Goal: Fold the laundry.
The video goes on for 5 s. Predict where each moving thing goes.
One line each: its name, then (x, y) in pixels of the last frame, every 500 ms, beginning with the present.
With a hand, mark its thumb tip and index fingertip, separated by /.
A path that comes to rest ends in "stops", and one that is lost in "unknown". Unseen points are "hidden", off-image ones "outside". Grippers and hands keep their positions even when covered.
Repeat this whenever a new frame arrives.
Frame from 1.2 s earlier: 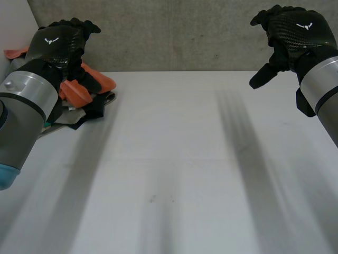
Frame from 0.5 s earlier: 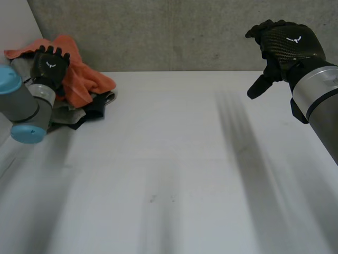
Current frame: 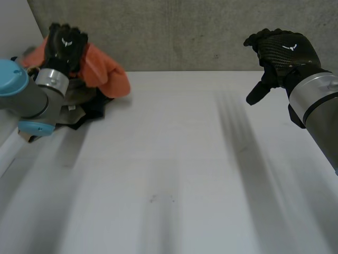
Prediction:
orange towel: (84, 66) (210, 125) (226, 168) (225, 164) (216, 134) (194, 112) (187, 141) (173, 128) (174, 115) (191, 86) (192, 77)
left black-gloved robot hand: (77, 68)/(84, 42) (165, 115)/(183, 79) (165, 146)/(184, 96) (190, 140)/(210, 108) (165, 94)/(174, 74) (131, 99)/(141, 77) (123, 120)/(133, 98) (98, 107)/(106, 86) (89, 86)/(96, 69) (92, 72)/(99, 53) (86, 102)/(93, 75)
right black-gloved robot hand: (249, 102)/(246, 44) (254, 108)/(245, 50) (261, 162)/(238, 115) (242, 182)/(239, 143) (238, 123)/(237, 106) (235, 115)/(226, 87) (262, 158)/(247, 118) (291, 118)/(285, 95) (301, 79)/(298, 67) (288, 60)/(282, 47) (293, 88)/(288, 75)

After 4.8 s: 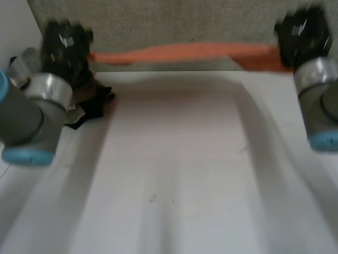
orange towel: (193, 55) (190, 111) (189, 133) (192, 130) (195, 144) (195, 148) (194, 148) (193, 148) (193, 133) (189, 83) (180, 67)
left black-gloved robot hand: (83, 77)/(89, 55) (90, 138)/(100, 105) (99, 169)/(111, 139) (101, 148)/(107, 133) (100, 151)/(106, 139) (103, 155)/(108, 141) (107, 156)/(111, 142) (111, 158)/(115, 142) (54, 148)/(64, 126) (75, 50)/(82, 35) (85, 87)/(90, 71)
right black-gloved robot hand: (287, 63)/(282, 49) (302, 126)/(297, 113) (307, 152)/(302, 140) (309, 153)/(304, 141) (315, 153)/(306, 141) (309, 155)/(300, 143) (301, 159)/(292, 147) (292, 163)/(283, 150) (337, 134)/(324, 122) (304, 35)/(300, 21) (276, 80)/(270, 66)

